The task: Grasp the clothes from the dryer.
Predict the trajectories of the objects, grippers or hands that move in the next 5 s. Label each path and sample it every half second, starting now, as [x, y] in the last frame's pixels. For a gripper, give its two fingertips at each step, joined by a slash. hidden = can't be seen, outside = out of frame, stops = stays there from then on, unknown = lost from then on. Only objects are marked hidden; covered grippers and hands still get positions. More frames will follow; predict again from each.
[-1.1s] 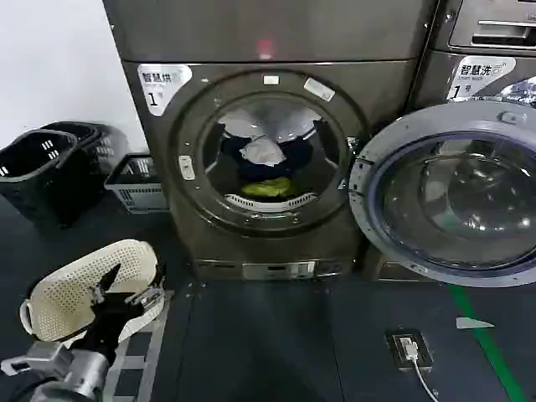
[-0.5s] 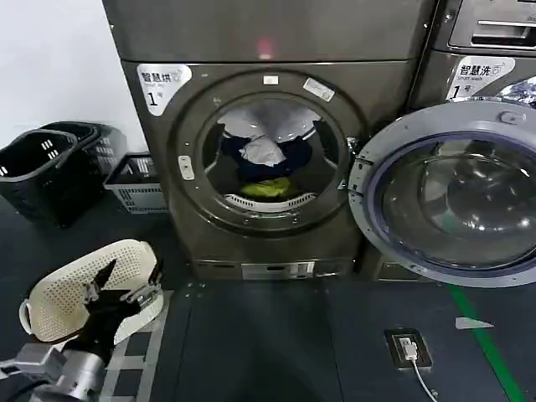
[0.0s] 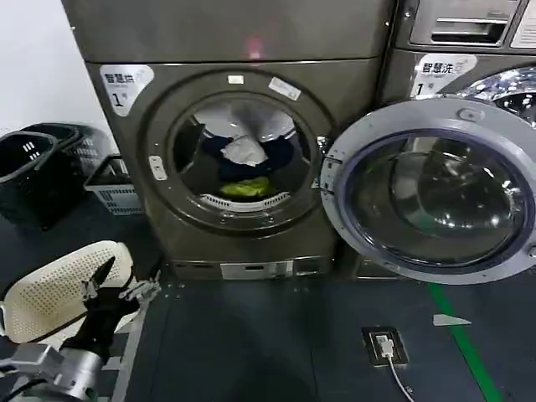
yellow-green garment: [247, 188] [233, 188] [224, 188] [217, 188] [213, 194] [215, 204] [215, 215] [214, 227] stops
left gripper: [114, 256]/[161, 256] [114, 256]/[162, 255] [115, 251]/[163, 250] [117, 246]/[165, 245] [117, 245]/[165, 244] [117, 245]/[165, 244] [117, 245]/[165, 244] [119, 244]/[166, 244] [138, 224]/[181, 223] [168, 188]/[204, 187] [189, 166]/[222, 163]

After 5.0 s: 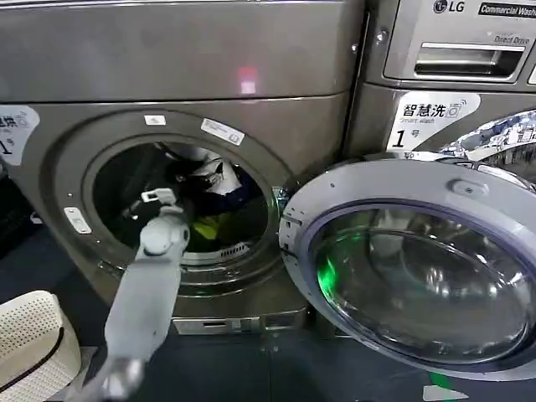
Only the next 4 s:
yellow-green garment: [214, 227] [214, 227] [214, 227] [214, 227] [214, 227] [225, 214] [224, 199] [211, 191] [204, 186]
left gripper: [189, 166]/[222, 163] [204, 162]/[234, 164] [202, 194]/[232, 193] [199, 226]/[229, 223] [201, 237]/[224, 234] [221, 210]/[228, 211] [216, 189]/[222, 192] [197, 182]/[204, 183] [186, 178]/[193, 178]

